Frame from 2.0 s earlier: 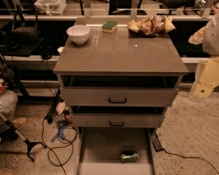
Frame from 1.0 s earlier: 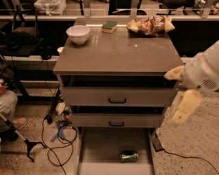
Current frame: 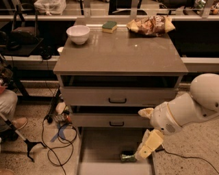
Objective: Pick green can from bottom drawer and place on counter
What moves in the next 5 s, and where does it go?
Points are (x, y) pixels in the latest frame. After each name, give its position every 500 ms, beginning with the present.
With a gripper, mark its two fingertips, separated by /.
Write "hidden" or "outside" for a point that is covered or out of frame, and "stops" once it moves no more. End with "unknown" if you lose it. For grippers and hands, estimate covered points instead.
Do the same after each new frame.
robot gripper: (138, 158)/(139, 112) (136, 164)/(138, 121) (135, 168)/(138, 129) (133, 168)/(136, 129) (129, 167)/(133, 131) (125, 167)/(131, 134) (126, 167)/(132, 135) (127, 166)/(133, 137) (127, 165)/(134, 137) (127, 165)/(133, 137) (127, 166)/(131, 138)

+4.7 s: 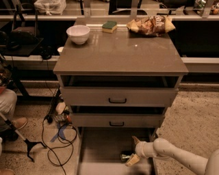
green can: (129, 156) (129, 156) (129, 156) (129, 156) (129, 156) (133, 154) (144, 149) (145, 149) (156, 147) (170, 145) (184, 142)
robot gripper: (127, 165)/(133, 137) (127, 166)/(130, 138) (126, 166)/(128, 141) (124, 164)/(124, 146) (123, 162)/(124, 149) (127, 161)/(128, 148) (138, 157)/(139, 142) (139, 156)/(141, 142) (150, 154)/(153, 140) (163, 151)/(167, 137) (177, 148)/(182, 134)

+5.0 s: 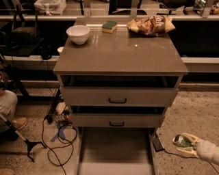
green can: (184, 142) (192, 133) (200, 124) (207, 113) (214, 99) (218, 89) (218, 79) (218, 66) (214, 58) (208, 51) (198, 41)
robot gripper: (177, 148)/(182, 134) (185, 140)/(190, 124) (192, 132)/(199, 115) (201, 122)/(207, 104) (210, 108)/(214, 90) (216, 98)/(218, 81) (214, 89)/(218, 71) (212, 76)/(218, 57) (206, 68)/(213, 47) (197, 62)/(204, 39) (185, 52)/(191, 29)

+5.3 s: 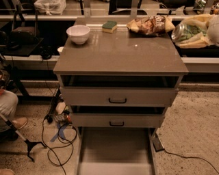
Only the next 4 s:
green can: (190, 34) (173, 38) (167, 39) (158, 42) (150, 46) (146, 46) (143, 45) (140, 45) (139, 46)
robot gripper: (176, 45)/(182, 22) (160, 47)/(164, 26) (154, 47)/(158, 27) (146, 48)/(151, 30) (138, 50)/(143, 35) (134, 48)/(140, 35) (131, 48)/(138, 36) (131, 48)/(140, 33) (136, 51)/(154, 26)

